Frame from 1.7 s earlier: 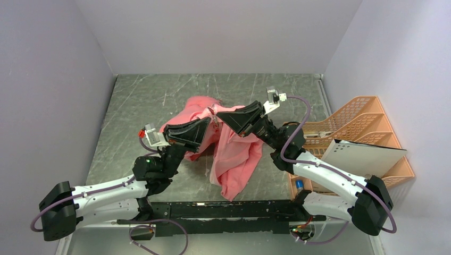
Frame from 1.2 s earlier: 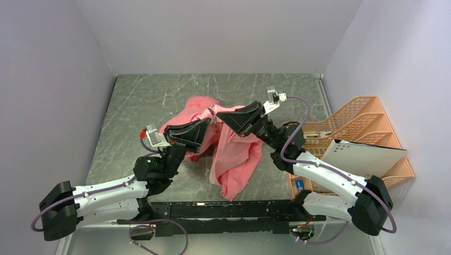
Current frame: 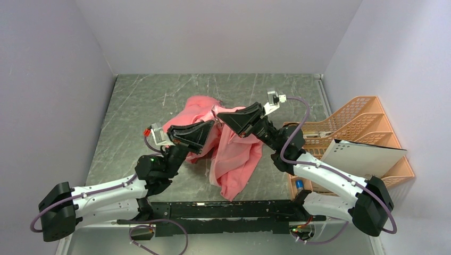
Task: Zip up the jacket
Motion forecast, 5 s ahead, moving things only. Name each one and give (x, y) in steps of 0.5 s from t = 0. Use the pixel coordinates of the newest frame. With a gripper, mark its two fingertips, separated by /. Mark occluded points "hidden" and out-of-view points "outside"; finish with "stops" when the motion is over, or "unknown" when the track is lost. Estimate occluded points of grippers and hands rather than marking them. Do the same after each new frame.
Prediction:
robot's left gripper: (213, 120)/(213, 120) (213, 119)/(213, 119) (216, 118)/(216, 119) (219, 122)/(219, 122) (218, 123)/(219, 124) (219, 125)/(220, 125) (219, 127)/(219, 127) (221, 130)/(221, 130) (222, 141)/(222, 141) (225, 164)/(225, 164) (229, 178)/(229, 179)
robot's right gripper: (218, 113)/(218, 113) (218, 114)/(218, 114) (218, 114)/(218, 114) (221, 114)/(221, 114) (223, 115)/(223, 115) (224, 116)/(224, 116) (224, 118)/(224, 118) (224, 121)/(224, 121) (225, 131)/(225, 131) (230, 154)/(230, 154) (235, 165)/(235, 165)

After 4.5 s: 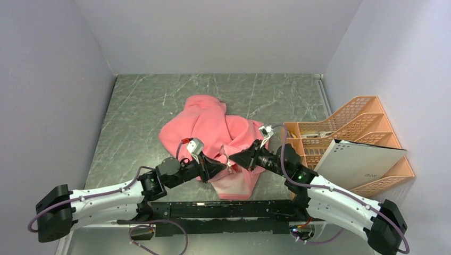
pink jacket: (215, 145) (215, 146) (216, 146) (216, 146) (216, 146) (217, 147) (217, 147) (217, 147) (217, 147) (217, 145) (217, 133)
robot's left gripper: (226, 166)/(226, 166) (229, 178)/(229, 179) (232, 183)/(232, 183) (230, 186)/(230, 186) (228, 190)/(229, 190) (227, 193)/(227, 193) (227, 194)/(227, 194) (227, 195)/(227, 195) (227, 196)/(228, 196) (227, 196)/(227, 196) (230, 177)/(230, 177)
robot's right gripper: (230, 155)/(230, 155) (235, 165)/(235, 165) (235, 169)/(236, 169) (236, 168)/(239, 166) (241, 175)/(246, 171) (240, 184)/(247, 179) (222, 155)/(237, 151) (216, 144)/(229, 139) (217, 133)/(230, 129) (219, 132)/(219, 132) (219, 113)/(219, 113)

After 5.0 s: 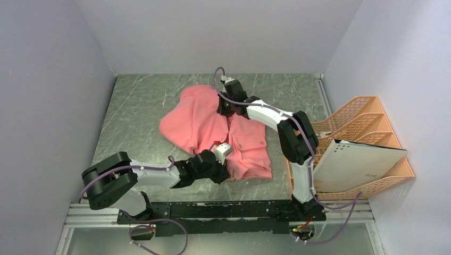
pink jacket: (216, 132) (222, 121) (223, 122) (223, 123) (223, 123) (223, 123) stops
robot's left gripper: (230, 176)/(230, 176) (227, 170)/(227, 170) (226, 173)/(227, 173) (226, 174)/(226, 175) (225, 175)/(225, 175) (224, 177)/(224, 177) (223, 182)/(223, 182) (222, 182)/(223, 183) (222, 183)/(223, 184) (222, 185)/(222, 185) (221, 187)/(221, 187)
robot's right gripper: (219, 111)/(219, 111) (230, 97)/(230, 97) (231, 83)/(239, 85) (241, 77)/(253, 79) (234, 109)/(245, 109) (240, 109)/(240, 109) (240, 104)/(240, 104) (238, 101)/(242, 101) (235, 114)/(244, 113) (225, 188)/(233, 184) (228, 192)/(237, 188)

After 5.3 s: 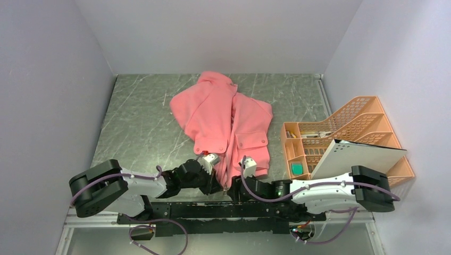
robot's left gripper: (222, 189)/(223, 189) (224, 188)/(224, 188) (225, 188)/(225, 188) (225, 187)/(225, 187) (226, 186)/(226, 187) (226, 186)/(226, 186) (226, 186)/(226, 187) (225, 186)/(225, 186) (225, 184)/(225, 185) (225, 183)/(225, 183) (227, 180)/(227, 181)
robot's right gripper: (227, 192)/(236, 188) (228, 192)/(237, 189) (227, 193)/(235, 189) (224, 191)/(232, 186) (224, 190)/(229, 186) (227, 189)/(229, 187) (228, 188)/(228, 188) (230, 187)/(231, 187) (232, 181)/(232, 180) (232, 180)/(232, 180) (234, 175)/(234, 175)

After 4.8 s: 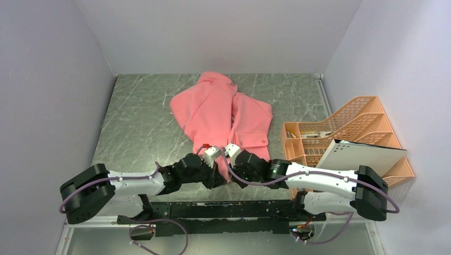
robot's left gripper: (226, 182)/(226, 182) (228, 179)/(228, 179) (228, 178)/(228, 178) (228, 177)/(228, 178) (221, 182)/(223, 184) (210, 172)/(219, 179) (201, 167)/(213, 177) (196, 174)/(211, 184) (186, 178)/(204, 187) (201, 172)/(216, 185) (199, 165)/(213, 175)
robot's right gripper: (233, 178)/(233, 178) (234, 173)/(234, 173) (234, 170)/(234, 170) (234, 170)/(234, 170) (229, 167)/(229, 167) (226, 169)/(226, 169) (221, 169)/(221, 168) (216, 169)/(216, 169) stops

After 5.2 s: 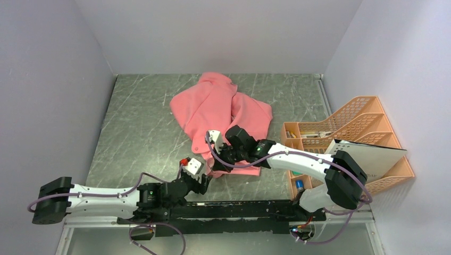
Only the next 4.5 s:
robot's left gripper: (199, 166)/(212, 175) (200, 166)/(211, 173) (202, 166)/(211, 173) (208, 169)/(209, 171) (210, 171)/(210, 171) (211, 172)/(211, 172) (213, 172)/(213, 172) (214, 170)/(214, 170) (209, 168)/(218, 178) (210, 161)/(227, 165)
robot's right gripper: (213, 168)/(214, 168) (213, 169)/(213, 169) (213, 170)/(214, 170) (213, 171)/(213, 171) (213, 166)/(213, 166) (215, 165)/(215, 165) (215, 161)/(215, 161) (217, 155)/(217, 155) (218, 145)/(218, 145) (212, 144)/(212, 144)

